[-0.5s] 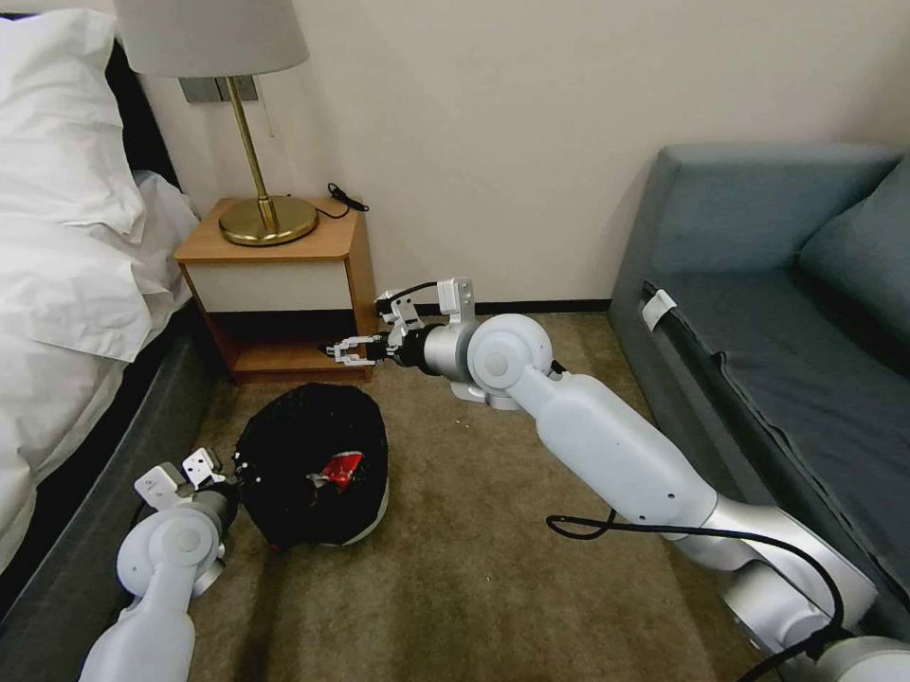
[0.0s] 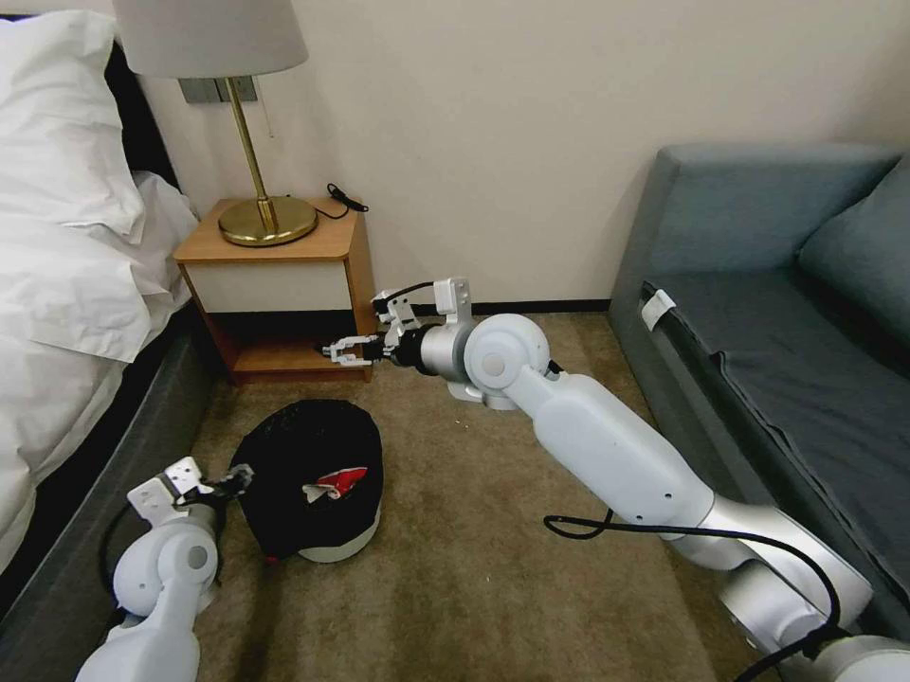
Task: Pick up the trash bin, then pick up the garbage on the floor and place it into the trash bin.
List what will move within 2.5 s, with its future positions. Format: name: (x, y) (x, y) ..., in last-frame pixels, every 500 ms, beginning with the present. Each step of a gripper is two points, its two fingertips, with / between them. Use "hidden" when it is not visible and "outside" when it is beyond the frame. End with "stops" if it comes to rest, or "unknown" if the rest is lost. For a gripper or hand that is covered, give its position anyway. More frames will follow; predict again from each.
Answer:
robot's left gripper: (204, 488)/(244, 464) (157, 446)/(223, 425) (231, 384)/(296, 385) (295, 398)/(353, 410) (318, 411)/(373, 426) (318, 412)/(373, 426)
robot's right gripper: (373, 336)/(321, 346) (419, 303)/(371, 302) (537, 323)/(498, 309) (596, 383)/(564, 361) (606, 418)/(577, 395) (606, 418)/(576, 395)

